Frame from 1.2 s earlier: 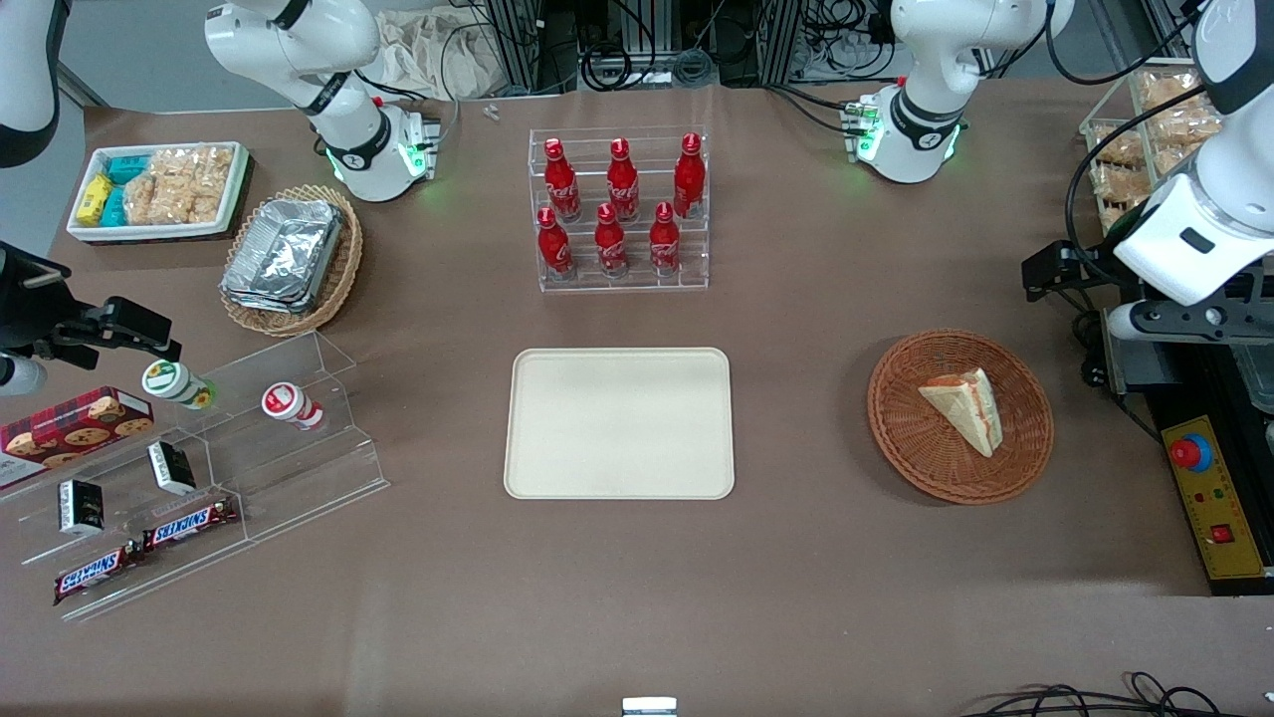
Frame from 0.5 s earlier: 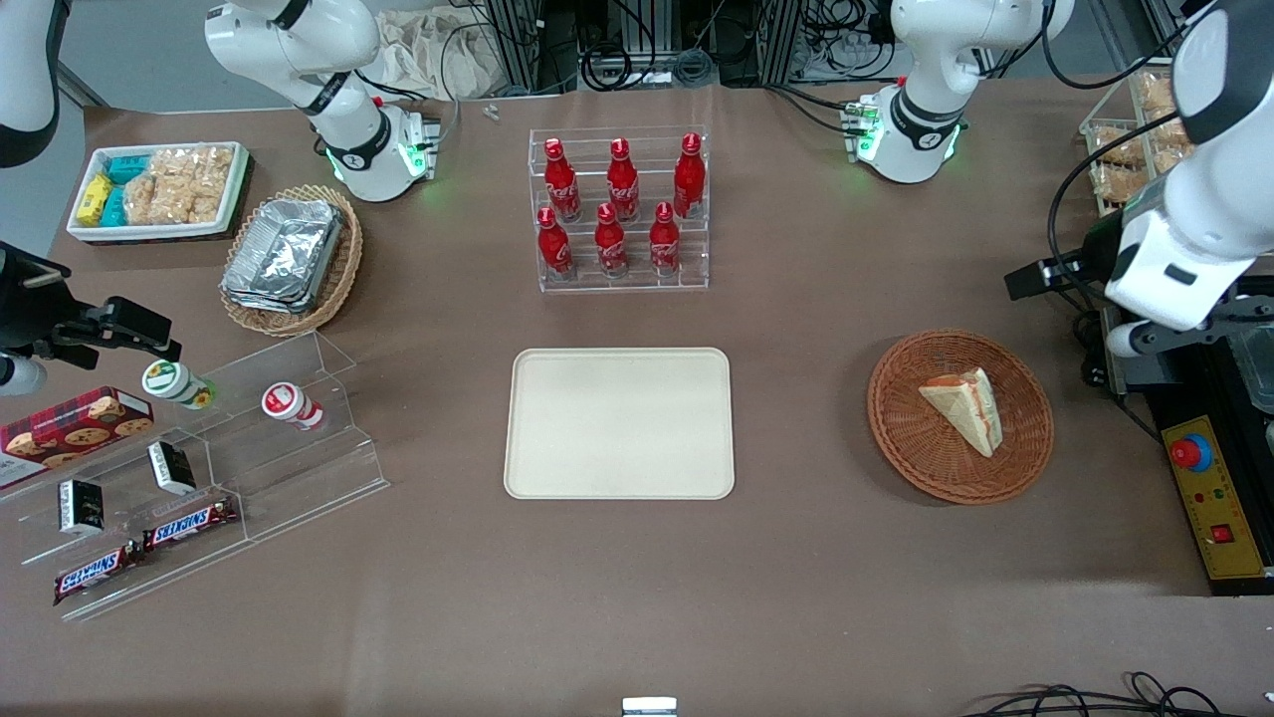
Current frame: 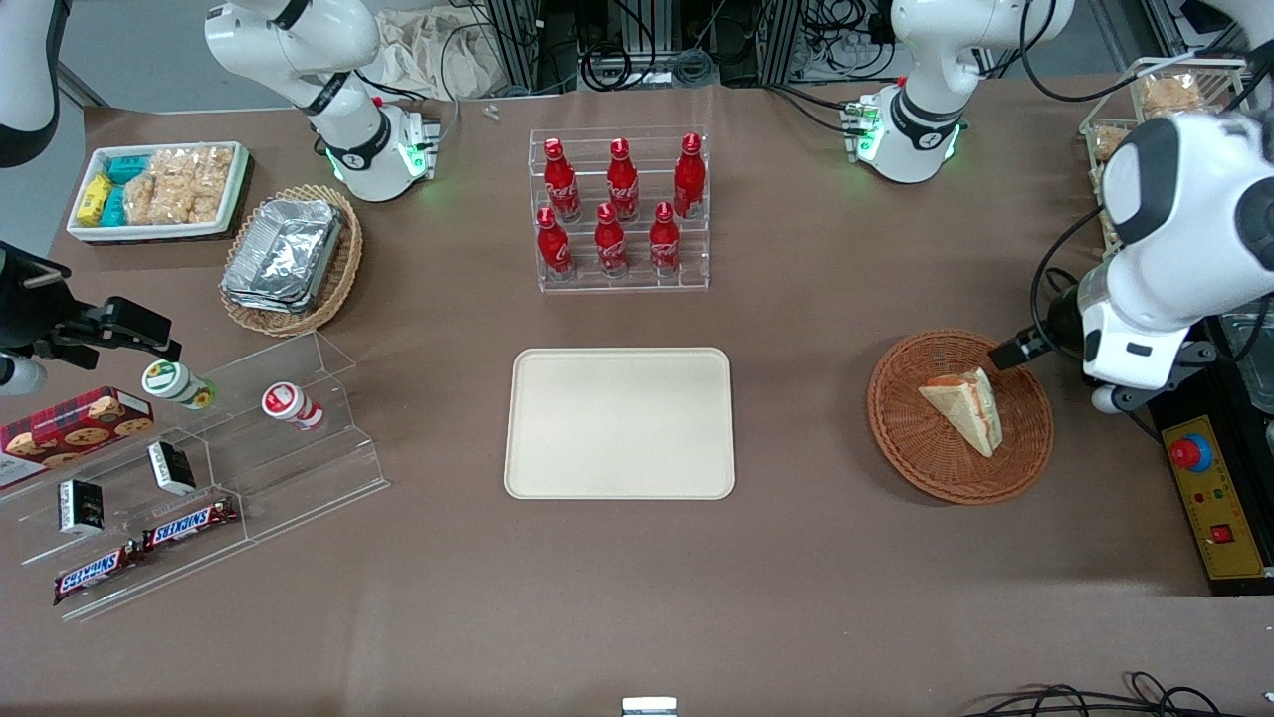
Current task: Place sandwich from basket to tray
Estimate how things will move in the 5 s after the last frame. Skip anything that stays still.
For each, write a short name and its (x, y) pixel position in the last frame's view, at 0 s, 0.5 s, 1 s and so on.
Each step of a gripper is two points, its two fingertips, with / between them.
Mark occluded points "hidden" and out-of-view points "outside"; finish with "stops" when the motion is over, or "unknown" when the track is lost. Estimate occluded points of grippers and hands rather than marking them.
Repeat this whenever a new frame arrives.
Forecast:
triangular sandwich: (965, 408) (965, 408) (965, 408) (973, 400) (937, 375) (803, 359) (733, 386) (703, 413) (703, 424) stops
gripper: (1000, 366)/(1054, 333) (973, 397)/(1014, 364) (959, 414)/(994, 384) (969, 418)/(984, 404) (961, 360)/(973, 355) (794, 346)/(806, 345) (704, 363)/(715, 363) (695, 405)/(707, 405) (690, 420)/(723, 418) (725, 392)/(787, 381) (856, 345)/(930, 339)

